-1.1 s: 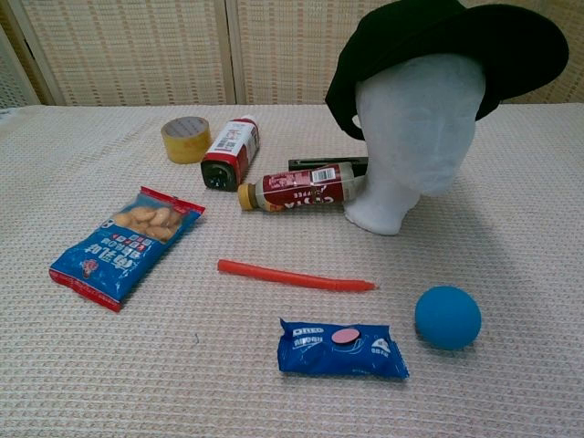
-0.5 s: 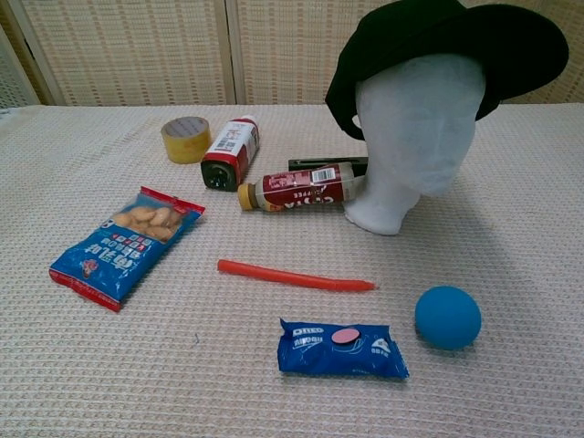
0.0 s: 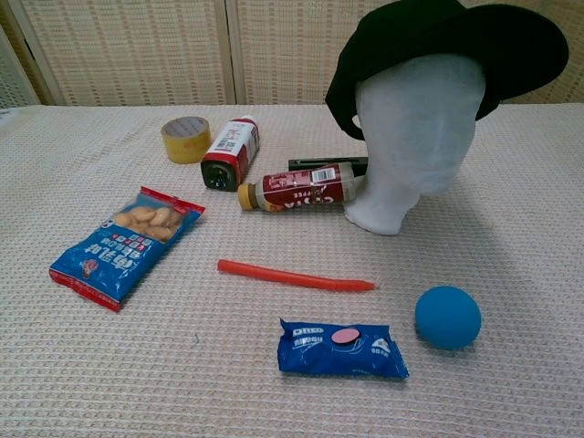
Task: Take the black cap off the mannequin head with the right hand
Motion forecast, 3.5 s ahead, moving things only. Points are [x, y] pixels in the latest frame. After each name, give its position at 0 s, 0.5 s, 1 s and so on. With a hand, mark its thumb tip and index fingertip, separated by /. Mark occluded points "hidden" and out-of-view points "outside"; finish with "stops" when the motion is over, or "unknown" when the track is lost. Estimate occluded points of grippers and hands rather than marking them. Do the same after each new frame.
black baseball cap: [440, 60] [440, 60] [440, 59] [444, 43] [443, 5] [507, 11] [547, 106] [530, 158]
right black robot hand: outside [571, 69]/[558, 15] [495, 68]/[486, 9] [482, 36]/[475, 2] outside outside outside [538, 183]/[557, 130]

